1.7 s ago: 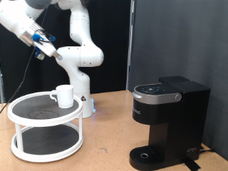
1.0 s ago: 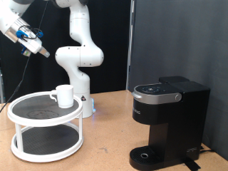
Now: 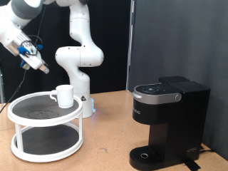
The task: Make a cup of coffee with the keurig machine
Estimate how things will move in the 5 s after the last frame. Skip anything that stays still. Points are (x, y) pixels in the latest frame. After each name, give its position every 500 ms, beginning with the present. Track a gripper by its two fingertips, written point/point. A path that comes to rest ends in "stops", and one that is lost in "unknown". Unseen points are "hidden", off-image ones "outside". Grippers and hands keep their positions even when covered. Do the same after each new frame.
white mug: (64, 96) (64, 96) (64, 96) (64, 96) (64, 96) (64, 95) (64, 88) (64, 83) (75, 84) (90, 88) (98, 96)
gripper: (47, 68)/(48, 71) (51, 81)/(52, 86) (53, 88)/(54, 94) (54, 90)/(55, 96) (55, 92)/(55, 94) (55, 93)/(55, 94) (56, 88)/(56, 88) (55, 81)/(55, 81) (65, 83)/(65, 83) (82, 87)/(82, 87) (88, 93)/(88, 93)

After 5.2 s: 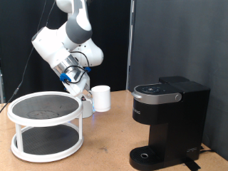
white mug: (100, 99) (103, 107) (107, 116) (112, 124) (115, 131) (124, 134) (133, 136) (140, 136) (142, 139) (145, 143) (146, 144)
gripper: (90, 95)/(90, 95) (92, 99)/(92, 99) (98, 112)/(98, 112) (102, 120)/(102, 120) (104, 126)/(104, 126) (113, 130)/(113, 130) (123, 132)/(123, 132) (131, 131)/(131, 131) (133, 134)/(133, 134) (134, 135)/(134, 135) (134, 132)/(135, 137)

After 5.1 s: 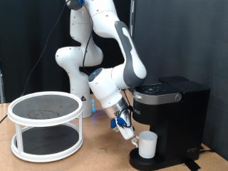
gripper: (134, 131)/(135, 138) (120, 125)/(123, 134) (118, 119)/(122, 128) (123, 103)/(129, 110) (123, 95)/(130, 101) (127, 80)/(136, 82) (129, 63)/(138, 63) (136, 48)/(144, 45) (145, 26)/(153, 21) (140, 45)/(153, 39) (138, 57)/(152, 54)

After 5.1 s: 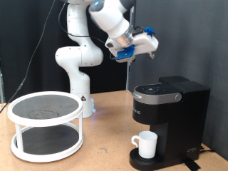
gripper: (135, 60)/(150, 58) (136, 59)/(151, 57) (148, 43)/(161, 35) (137, 54)/(154, 50) (135, 61)/(152, 58) (132, 64)/(150, 63) (138, 68)/(156, 66) (140, 72)/(158, 69) (140, 70)/(153, 70) (140, 65)/(153, 67) (140, 60)/(152, 60)

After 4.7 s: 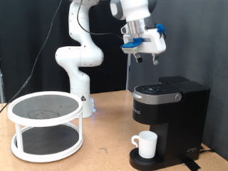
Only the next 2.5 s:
gripper: (141, 62)/(153, 64) (140, 59)/(152, 60) (142, 60)/(156, 62) (146, 66)/(154, 67) (150, 72)/(151, 72) (150, 80)/(150, 80)

